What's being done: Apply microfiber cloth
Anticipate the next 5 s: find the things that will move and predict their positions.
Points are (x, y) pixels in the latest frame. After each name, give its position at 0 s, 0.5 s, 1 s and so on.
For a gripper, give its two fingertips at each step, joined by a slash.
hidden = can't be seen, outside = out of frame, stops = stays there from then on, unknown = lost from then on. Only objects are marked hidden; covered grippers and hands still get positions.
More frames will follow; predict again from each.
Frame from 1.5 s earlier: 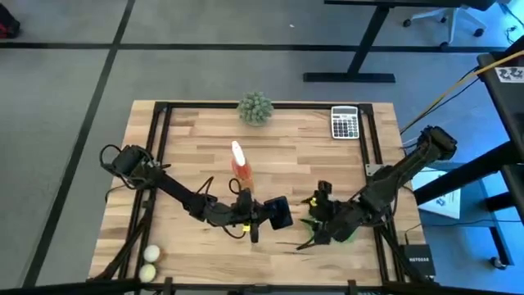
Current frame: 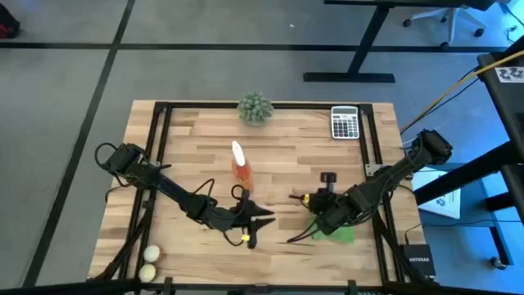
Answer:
black smartphone: (309, 200) (317, 179) (319, 177) (314, 178) stops
left gripper: (275, 213)/(276, 219) (273, 211)/(275, 217) (273, 212)/(274, 218) (273, 212)/(274, 218) (273, 212)/(273, 218) (266, 208)/(267, 212) (248, 194)/(248, 195) (228, 174)/(228, 175) (214, 162)/(214, 163) (208, 161)/(208, 161) (206, 161)/(206, 162)
right gripper: (288, 196)/(292, 197) (299, 176)/(302, 180) (304, 173)/(307, 178) (307, 175)/(308, 182) (308, 179)/(310, 189) (305, 194)/(307, 198) (302, 194)/(302, 195) (308, 178)/(308, 179) (315, 165)/(315, 166) (323, 155)/(323, 156) (323, 157)/(323, 157)

